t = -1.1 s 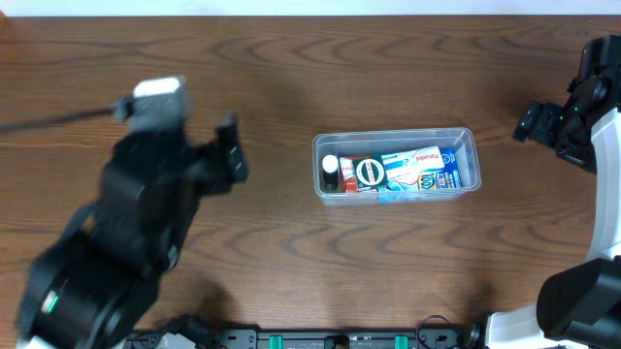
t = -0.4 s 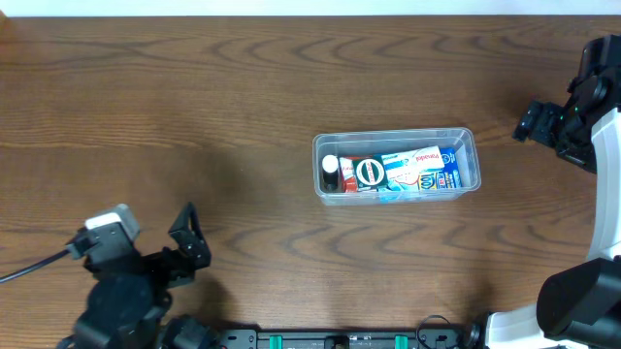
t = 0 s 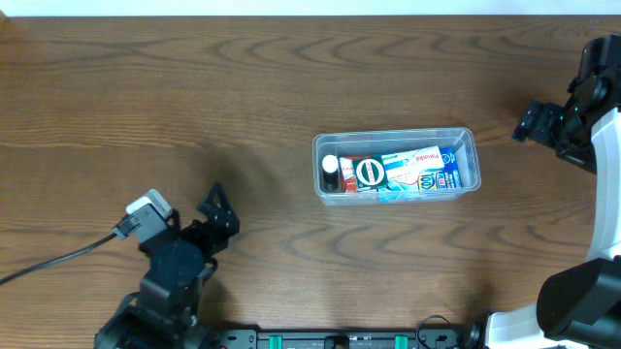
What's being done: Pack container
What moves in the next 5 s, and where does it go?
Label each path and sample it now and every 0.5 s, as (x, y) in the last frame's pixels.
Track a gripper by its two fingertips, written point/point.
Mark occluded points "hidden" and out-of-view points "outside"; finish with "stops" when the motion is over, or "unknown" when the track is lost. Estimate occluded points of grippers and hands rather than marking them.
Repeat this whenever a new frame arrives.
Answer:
robot's left gripper: (179, 206)/(219, 182) (198, 214)/(227, 185) (196, 214)/(227, 186) (181, 223)/(207, 198) (186, 194)/(221, 186) (183, 198)/(228, 194) stops
robot's right gripper: (523, 137)/(576, 160) (523, 137)/(576, 160) (523, 137)/(576, 160) (523, 137)/(576, 160) (523, 137)/(576, 160) (523, 137)/(576, 160) (523, 137)/(576, 160) (523, 137)/(576, 160) (523, 137)/(576, 160) (544, 128)/(603, 156) (558, 208)/outside

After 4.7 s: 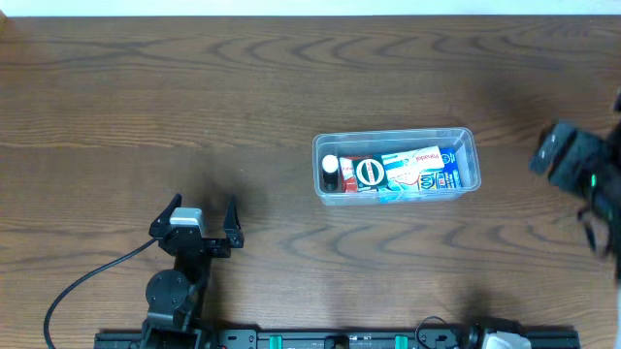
robot's left gripper: (181, 195)/(231, 197) (181, 195)/(231, 197) (181, 195)/(231, 197) (181, 195)/(231, 197) (181, 195)/(231, 197) (181, 195)/(231, 197) (181, 195)/(231, 197) (181, 195)/(231, 197) (180, 195)/(231, 197) (176, 195)/(227, 196) (162, 198)/(213, 194)
robot's right gripper: (545, 137)/(613, 163) (570, 274)/outside (512, 252)/(577, 258) (479, 193)/(534, 197) (461, 186)/(511, 189) (449, 195)/(501, 194) stops

